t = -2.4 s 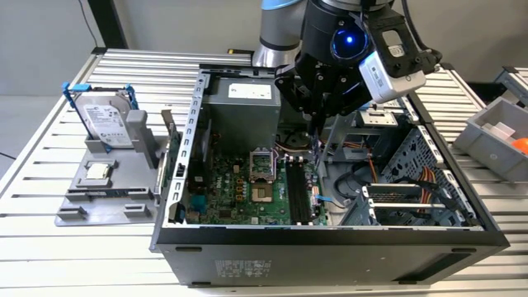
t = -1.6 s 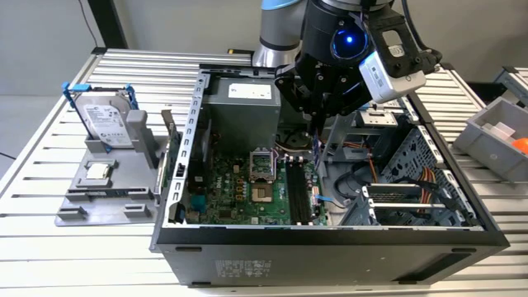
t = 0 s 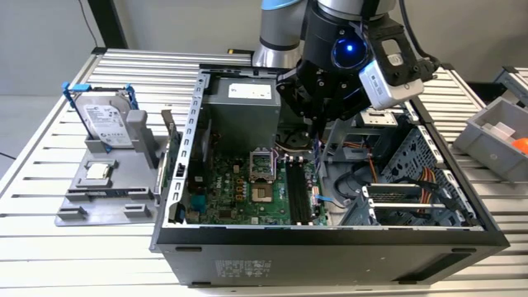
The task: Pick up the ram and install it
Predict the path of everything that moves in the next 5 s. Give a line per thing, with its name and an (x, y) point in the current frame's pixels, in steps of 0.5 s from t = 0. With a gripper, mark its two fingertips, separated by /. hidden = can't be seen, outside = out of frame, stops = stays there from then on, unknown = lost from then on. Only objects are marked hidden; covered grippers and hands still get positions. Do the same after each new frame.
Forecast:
blue RAM stick: (314, 143) (314, 147) (313, 151) (312, 154) stops
gripper: (315, 135)/(315, 135) (314, 138)/(314, 138) (313, 141)/(313, 141) (312, 145)/(312, 145) (311, 149)/(311, 149) (310, 148)/(310, 148) stops

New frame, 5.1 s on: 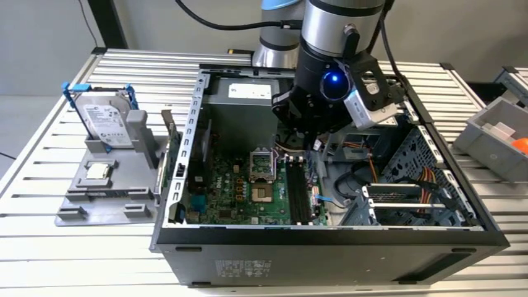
blue RAM stick: (308, 155) (307, 156) (306, 157) (305, 159) (305, 160) (304, 161) (304, 162) (305, 163) (306, 166) (307, 168) (308, 171)
gripper: (307, 146)/(307, 146) (306, 147)/(306, 147) (305, 148)/(305, 148) (305, 150)/(305, 150) (304, 151)/(304, 151) (304, 152)/(304, 152) (304, 153)/(304, 153) (303, 155)/(303, 155) (304, 157)/(304, 157) (305, 160)/(305, 160) (307, 162)/(307, 162)

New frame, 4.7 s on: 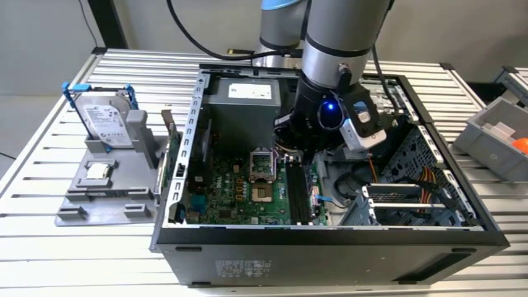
blue RAM stick: (307, 169) (308, 171) (309, 174) (309, 176) (309, 178) (309, 179) (310, 182) (309, 184) stops
gripper: (306, 160)/(306, 160) (307, 163)/(307, 163) (308, 165)/(308, 165) (308, 167)/(308, 167) (307, 170)/(307, 170) (308, 171)/(308, 171) (309, 174)/(309, 174) (309, 177)/(309, 177) (308, 180)/(308, 180) stops

